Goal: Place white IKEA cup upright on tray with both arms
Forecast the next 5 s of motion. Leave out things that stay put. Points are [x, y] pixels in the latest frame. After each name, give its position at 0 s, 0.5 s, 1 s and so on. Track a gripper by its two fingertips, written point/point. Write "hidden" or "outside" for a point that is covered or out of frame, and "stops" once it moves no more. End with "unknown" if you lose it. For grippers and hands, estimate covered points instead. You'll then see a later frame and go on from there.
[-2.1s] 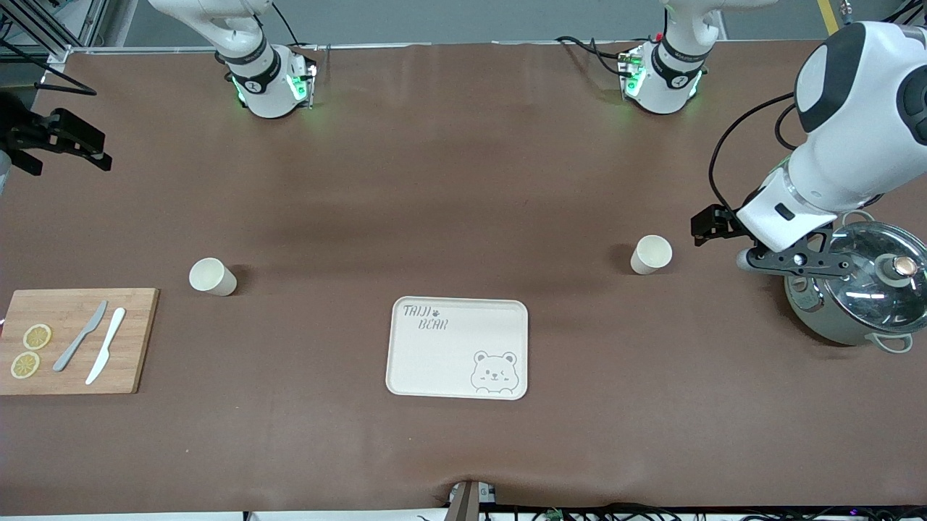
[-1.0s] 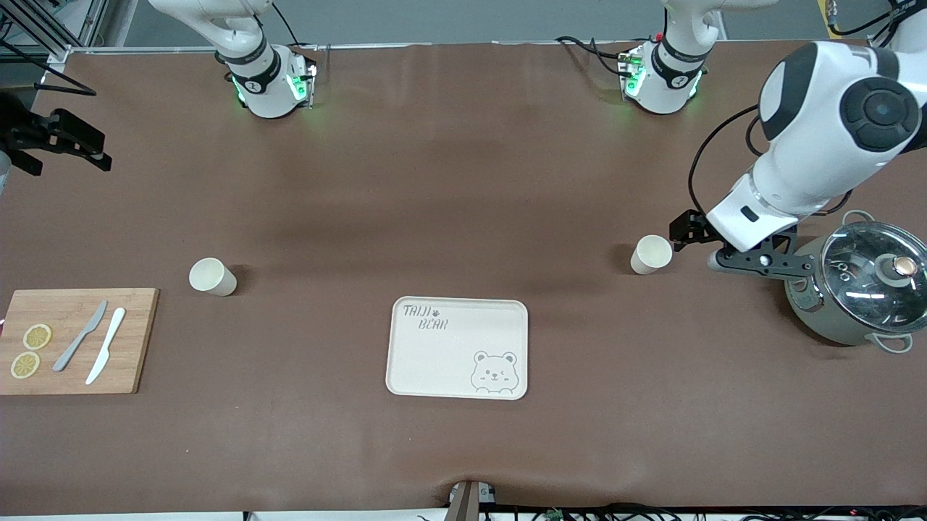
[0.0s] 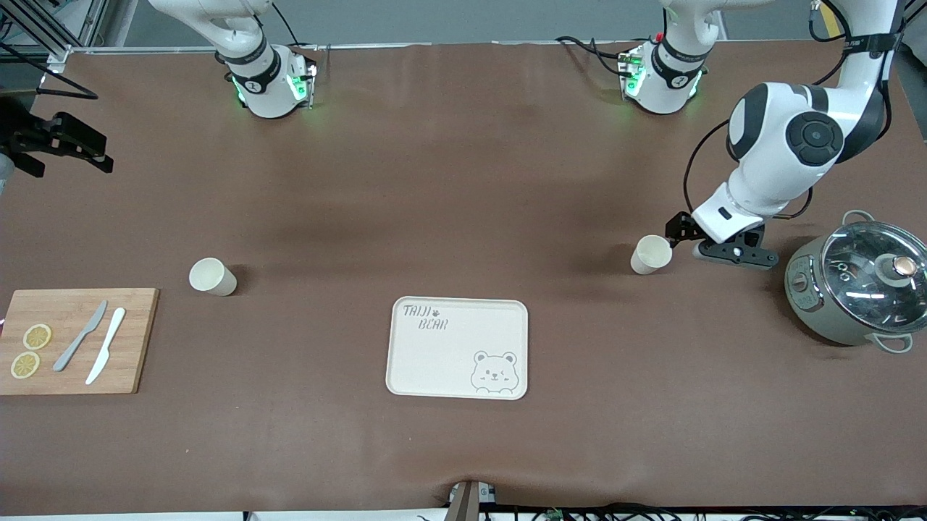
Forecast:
white cup: [650, 255] [650, 255] [650, 255] [650, 255] [650, 255] [651, 255] [653, 257] [652, 263] [627, 271] [571, 284] [537, 296]
white cup: [213, 276] [213, 276] [213, 276] [213, 276] [213, 276] [213, 276] [213, 276] [213, 276] [213, 276] [199, 282] [198, 290]
robot's left gripper: [673, 245]/[717, 252] [667, 243]/[709, 251] [658, 247]/[697, 254] [648, 256]/[686, 263] [645, 256]/[683, 265] [655, 259]/[679, 264] [666, 262]/[667, 262] [666, 269]/[668, 269] [641, 279]/[643, 279] [583, 290]/[585, 291] [551, 302]/[553, 302]
robot's right gripper: [47, 172]/[110, 167] [51, 179]/[112, 175] [84, 206]/[139, 202] [127, 257]/[175, 254] [137, 266]/[181, 266] [147, 270]/[188, 272] [171, 275]/[205, 276] [192, 276]/[196, 276] [194, 276]/[195, 276] [178, 279]/[179, 279] [175, 290]/[176, 290]

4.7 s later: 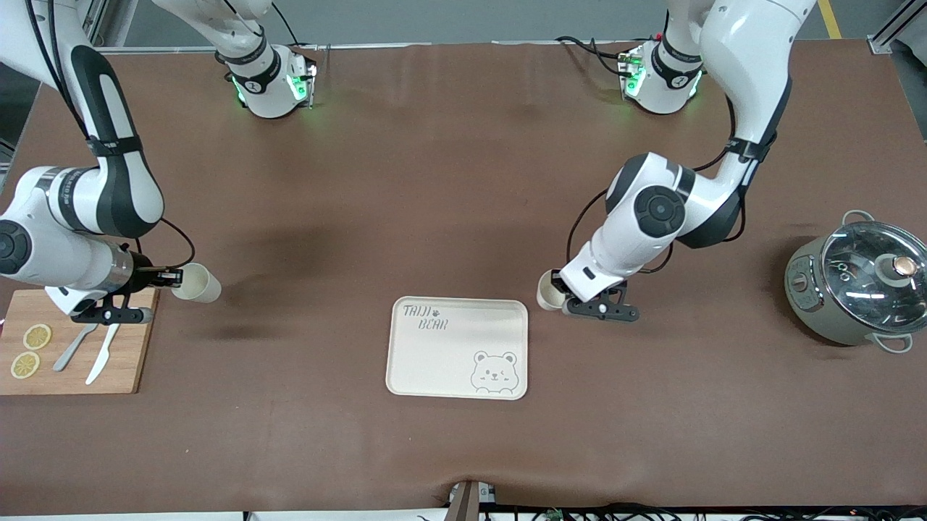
white cup: [553, 289] [527, 300] [508, 309] [498, 318] [493, 324] [490, 326] [490, 328] [491, 329] stops
white cup: [196, 284] [200, 294] [217, 299] [239, 301] [263, 303] [285, 305] [303, 304] [311, 303] [313, 303] [324, 307] [353, 315]
robot's left gripper: [567, 296]/[569, 296] [541, 307]/[543, 308] [520, 315]/[522, 315] [511, 324]/[512, 324] [505, 332]/[507, 332] [500, 336]/[502, 336] [500, 336]/[502, 336] [503, 337]/[505, 337] [503, 337]/[507, 338] [489, 334]/[520, 338] [488, 330]/[528, 334]
robot's right gripper: [176, 282]/[176, 282] [179, 292]/[180, 292] [192, 298]/[193, 298] [222, 296]/[223, 296] [242, 297]/[243, 297] [266, 300]/[267, 300] [291, 296]/[292, 296] [293, 295]/[294, 296] [296, 296]/[297, 296] [305, 296]/[305, 296] [345, 301]/[346, 301]

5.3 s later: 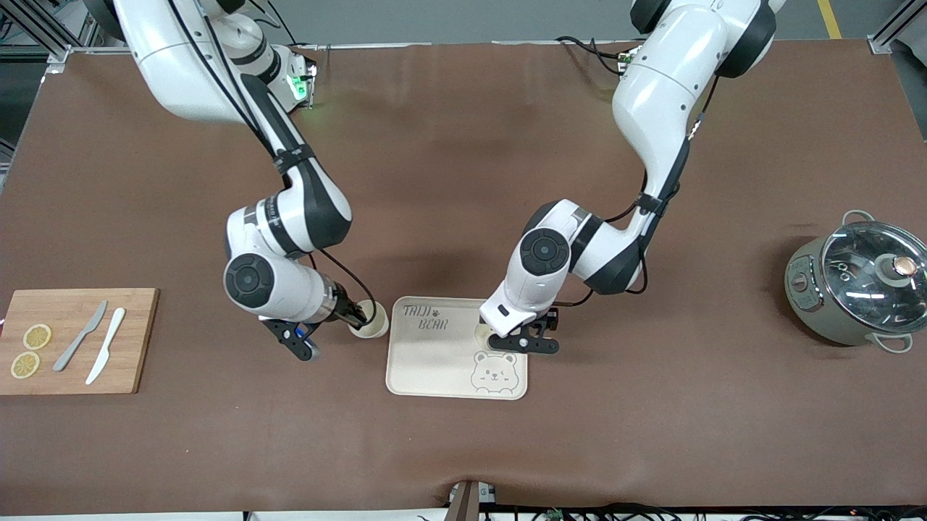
white cup: [368, 320] [399, 322] [407, 327] stops
robot's left gripper: [493, 326]/[533, 330] [515, 330]/[559, 331] [577, 337]/[624, 340] [635, 337]/[683, 343] [675, 317]/[725, 322] [705, 287]/[758, 290] [722, 250]/[778, 253] [715, 235]/[770, 239] [730, 219]/[785, 223] stops
robot's right gripper: [356, 308]/[357, 308] [390, 313]/[391, 314] [396, 317]/[397, 318] [392, 311]/[406, 325] [367, 295]/[397, 323] [306, 287]/[339, 320] [205, 256]/[250, 277] [129, 238]/[183, 242] [67, 196]/[127, 196] [35, 179]/[98, 172] [38, 179]/[100, 172]

